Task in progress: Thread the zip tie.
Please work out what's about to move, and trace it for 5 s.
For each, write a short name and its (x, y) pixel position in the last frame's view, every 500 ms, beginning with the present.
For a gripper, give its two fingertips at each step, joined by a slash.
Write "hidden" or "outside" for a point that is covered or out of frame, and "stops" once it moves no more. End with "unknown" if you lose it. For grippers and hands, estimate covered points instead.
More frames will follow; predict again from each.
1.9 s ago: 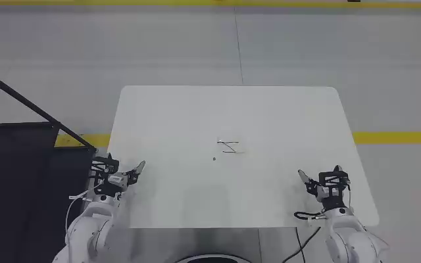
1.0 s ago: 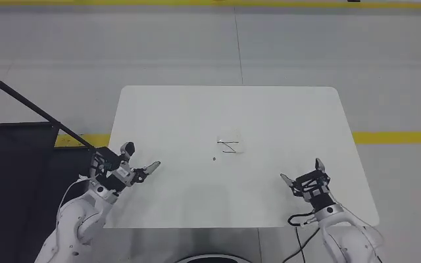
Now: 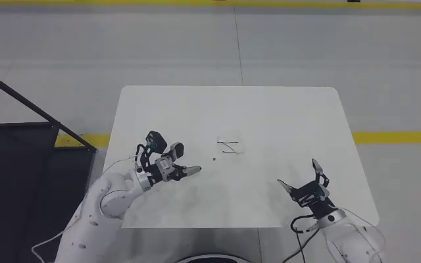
robot's left gripper: (180, 145)/(200, 169) (187, 143)/(203, 151) (195, 145)/(212, 147) (202, 144)/(220, 139) (208, 142)/(220, 138) (212, 142)/(222, 138) (214, 142)/(223, 139) (216, 142)/(223, 139) (219, 141)/(221, 140) stops

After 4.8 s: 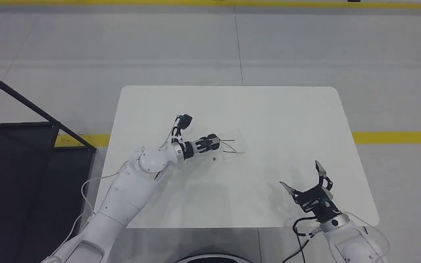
black zip tie: (224, 140) (224, 148) (224, 156) (223, 165) (224, 169) (225, 171) (226, 173) (226, 172) (226, 171) (226, 171) (227, 167)
robot's left gripper: (219, 139)/(219, 139) (215, 142)/(216, 142) (214, 155)/(214, 155) (212, 161)/(212, 161) (214, 167)/(215, 167) (213, 169)/(213, 169) (214, 170)/(214, 171) (215, 170)/(215, 170) (214, 169)/(214, 169) stops
robot's right gripper: (279, 184)/(318, 160) (272, 187)/(309, 161) (241, 204)/(263, 166) (241, 196)/(268, 162) (235, 201)/(255, 162) (239, 197)/(252, 160) (234, 193)/(237, 165) (236, 190)/(236, 164) (232, 181)/(232, 166) (230, 174)/(231, 170) (232, 169)/(232, 169)

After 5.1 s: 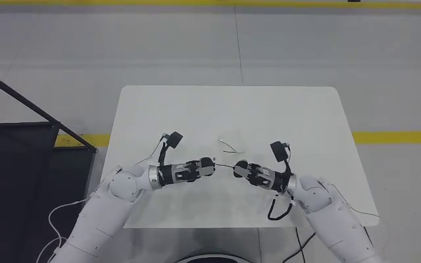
black zip tie: (227, 166) (227, 159) (227, 153) (228, 149) (231, 152) (232, 153) (232, 153) (233, 154) (229, 152) (224, 149) (215, 148)
robot's left gripper: (214, 164)/(214, 169) (212, 149)/(214, 163) (215, 150)/(219, 164) (222, 149)/(227, 156) (224, 147)/(227, 150) (226, 146)/(227, 148) (227, 147)/(229, 149) (228, 147)/(229, 148) (229, 147)/(230, 149) (229, 148)/(229, 148) (209, 139)/(209, 139)
robot's right gripper: (233, 167)/(233, 167) (238, 155)/(238, 155) (238, 154)/(238, 154) (237, 153)/(237, 153) (235, 154)/(235, 154) (235, 154)/(235, 154) (234, 155)/(234, 155) (234, 155)/(235, 155) (234, 155)/(234, 155) (234, 155)/(234, 154) (240, 161)/(243, 149)

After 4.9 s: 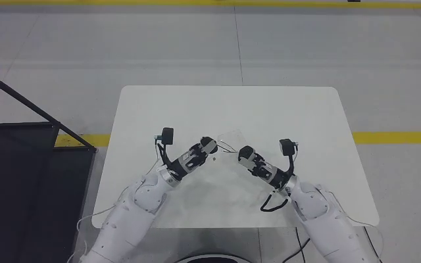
black zip tie: (220, 147) (191, 151) (195, 151) (186, 155) (188, 154) (188, 154) (188, 153) (187, 153) (187, 153) (196, 160) (209, 172)
black zip tie: (233, 152) (233, 152) (233, 152) (233, 152) (233, 152) hidden hidden hidden hidden hidden (226, 164)
robot's left gripper: (215, 140)/(215, 140) (188, 145)/(188, 145) (192, 144)/(192, 144) (185, 148)/(185, 149) (189, 150)/(189, 150) (186, 147)/(186, 147) (186, 147)/(186, 147) (186, 147)/(186, 147) (186, 147)/(186, 147) (196, 155)/(196, 155) (211, 167)/(211, 168)
robot's right gripper: (240, 161)/(242, 150) (231, 164)/(245, 147) (215, 168)/(242, 145) (214, 163)/(248, 144) (215, 161)/(249, 142) (221, 153)/(234, 145) (219, 151)/(228, 145) (221, 149)/(224, 147) (223, 144)/(223, 144) (225, 142)/(225, 142) (225, 169)/(226, 169)

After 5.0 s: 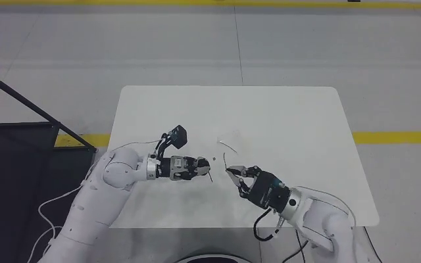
black zip tie: (226, 164) (222, 174) (218, 183) (215, 189) (216, 186) (217, 182) (218, 179) (218, 178) (219, 175) (221, 172) (223, 167)
robot's left gripper: (211, 167)/(211, 168) (211, 168)/(211, 168) (212, 170)/(213, 170) (216, 173)/(216, 173) stops
robot's right gripper: (225, 169)/(226, 169) (229, 175)/(230, 174) (227, 188)/(227, 187) (219, 198)/(219, 198) (220, 190)/(220, 189) (222, 185)/(222, 185) (221, 184)/(221, 184) (221, 181)/(222, 181) (222, 176)/(223, 176) (227, 170)/(227, 169) (230, 167)/(230, 166)

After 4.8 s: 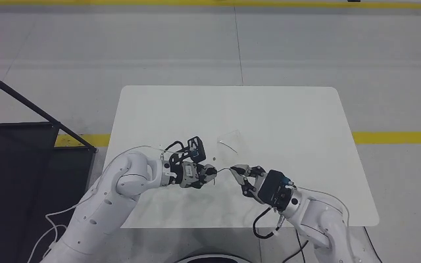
black zip tie: (222, 170) (223, 164) (223, 164) (222, 168) (220, 173) (216, 178) (214, 180) (214, 179) (217, 176) (219, 173) (221, 170)
robot's right gripper: (229, 168)/(229, 168) (231, 165)/(231, 164) (228, 168)/(228, 167) (222, 177)/(222, 176) (215, 184)/(215, 184) (213, 189)/(213, 188) (212, 190)/(213, 190) (216, 183)/(216, 182) (222, 177)/(222, 176) (223, 173)/(223, 173) (227, 167)/(227, 167)

